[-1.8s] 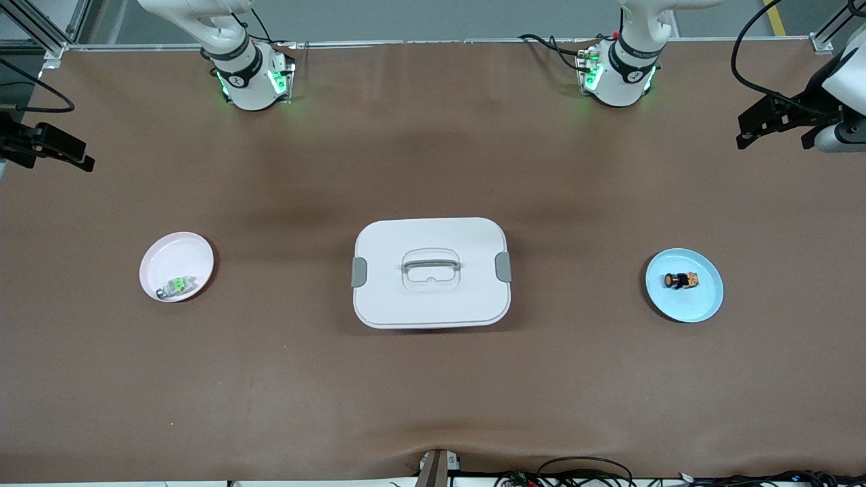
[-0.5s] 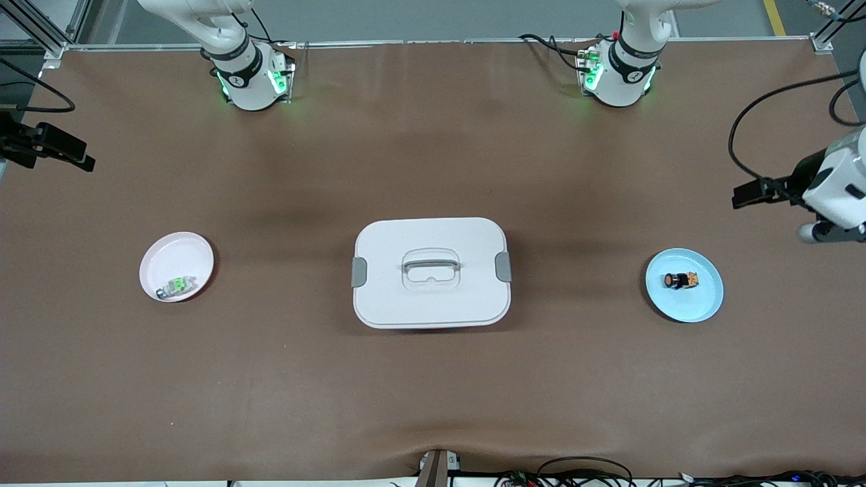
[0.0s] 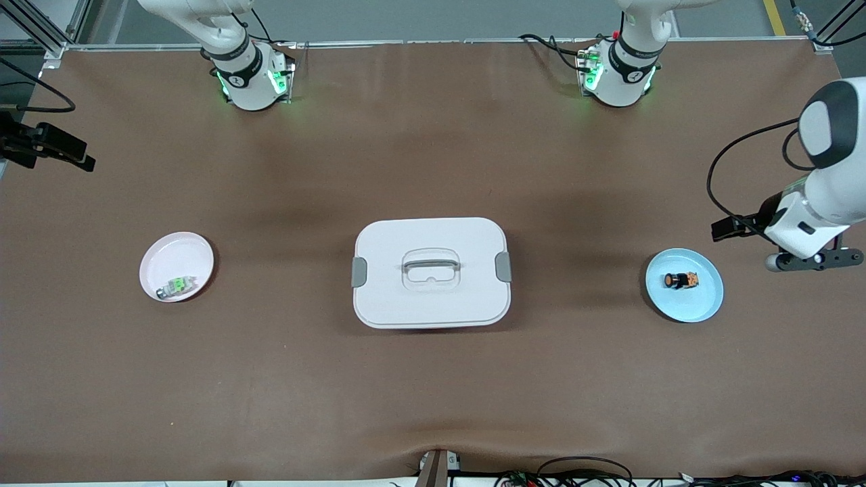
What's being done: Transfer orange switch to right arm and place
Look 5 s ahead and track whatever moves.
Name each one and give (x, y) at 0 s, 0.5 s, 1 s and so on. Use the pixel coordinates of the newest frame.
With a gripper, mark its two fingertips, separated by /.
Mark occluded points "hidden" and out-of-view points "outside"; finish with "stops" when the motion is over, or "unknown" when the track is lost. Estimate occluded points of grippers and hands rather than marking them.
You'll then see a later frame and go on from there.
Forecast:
orange and black switch: (681, 280) (681, 280) (681, 280) (681, 280) (681, 280) (681, 280) (682, 280) (688, 278) (681, 277) (631, 263) (578, 247)
robot's left gripper: (716, 238)/(762, 234) (691, 259)/(733, 256) (688, 271)/(727, 271) (679, 276)/(716, 277) (672, 281)/(708, 282) (666, 282)/(700, 284) (667, 284)/(694, 285) (680, 284)/(709, 285) (674, 284)/(703, 281) (641, 278)/(669, 269) (580, 266)/(603, 247)
robot's right gripper: (37, 163)/(91, 166) (37, 163)/(91, 166) (37, 163)/(91, 166) (37, 163)/(91, 166) (37, 163)/(91, 166) (37, 163)/(91, 166) (37, 163)/(91, 166) (37, 163)/(91, 166) (38, 164)/(93, 166) (48, 167)/(102, 169) (95, 181)/(148, 178)

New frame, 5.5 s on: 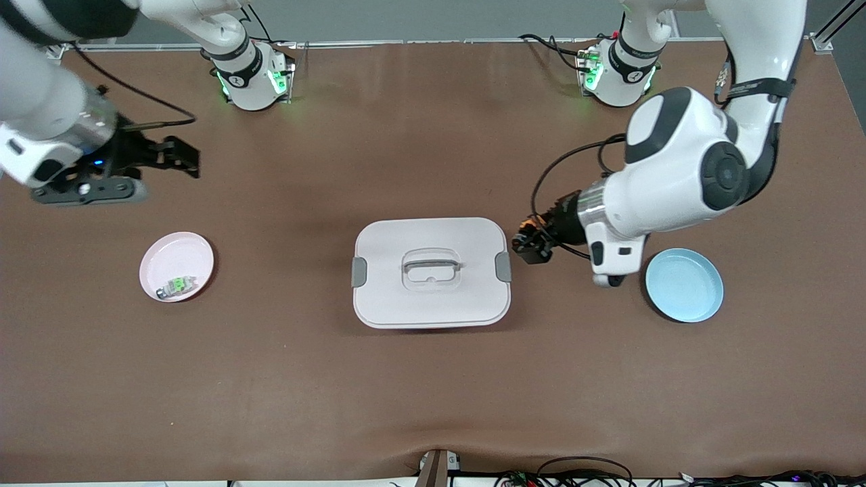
orange and black switch: (528, 233) (478, 217) (457, 212) (439, 208) stops
robot's left gripper: (518, 250)/(536, 224) (466, 235)/(482, 206) (445, 233)/(459, 203) (428, 227)/(443, 198) stops
robot's right gripper: (141, 177)/(194, 173) (234, 152)/(282, 152) (305, 164)/(347, 165) (364, 177)/(400, 179) (383, 184)/(415, 185) (384, 198)/(417, 195) (390, 208)/(424, 205) (400, 210)/(432, 206) (401, 218)/(433, 209) (408, 224)/(441, 215) (417, 227)/(442, 221)

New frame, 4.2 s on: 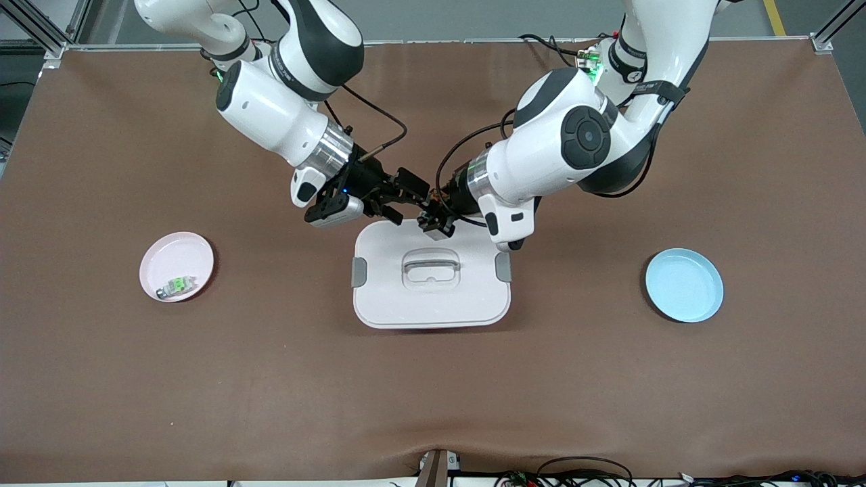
orange and black switch: (433, 204) (434, 204) (434, 204) (434, 204) (434, 204) (412, 198) (333, 188) (219, 192) (140, 207) (117, 233) (124, 240)
robot's left gripper: (423, 225)/(438, 196) (423, 226)/(438, 197) (423, 227)/(438, 198) (423, 227)/(438, 198) (430, 239)/(449, 199) (492, 272)/(503, 226) (577, 295)/(590, 252) (692, 291)/(721, 256) (721, 278)/(760, 250) (747, 248)/(802, 235) (751, 222)/(812, 213)
robot's right gripper: (403, 221)/(436, 212) (409, 225)/(442, 216) (425, 226)/(442, 222) (427, 226)/(441, 222) (427, 227)/(441, 224) (418, 214)/(433, 209) (326, 199)/(343, 190) (211, 203)/(227, 189) (131, 218)/(145, 201) (113, 246)/(124, 230) (125, 251)/(134, 237)

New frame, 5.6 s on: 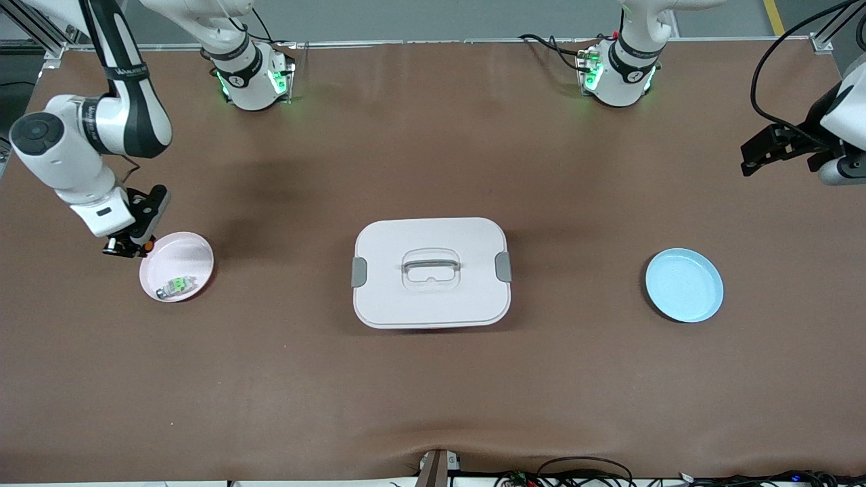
orange and black switch: (141, 246) (166, 250) (170, 250) stops
robot's right gripper: (141, 255)/(148, 241) (168, 262)/(174, 248) (176, 264)/(181, 251) (176, 264)/(181, 251) (177, 263)/(182, 250) (175, 262)/(181, 248) (171, 267)/(183, 239) (167, 270)/(181, 239) (154, 271)/(179, 243) (141, 267)/(179, 251) (128, 266)/(170, 257)

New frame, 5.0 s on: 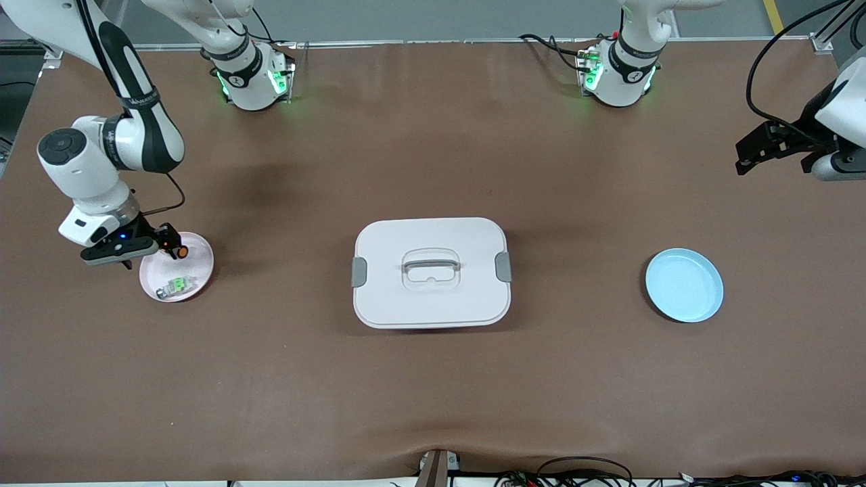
robot's left gripper: (740, 170)/(800, 168) (740, 171)/(801, 168) (740, 171)/(800, 169) (739, 173)/(799, 171) (737, 173)/(797, 171) (727, 172)/(785, 172) (724, 171)/(782, 171) (717, 170)/(774, 171) stops
robot's right gripper: (129, 266)/(171, 257) (132, 261)/(173, 257) (117, 256)/(159, 253) (102, 258)/(146, 255) (63, 242)/(112, 238) (51, 225)/(104, 220) (45, 212)/(97, 211) (30, 211)/(84, 210) (19, 211)/(75, 210) (9, 201)/(67, 200) (17, 195)/(73, 193)

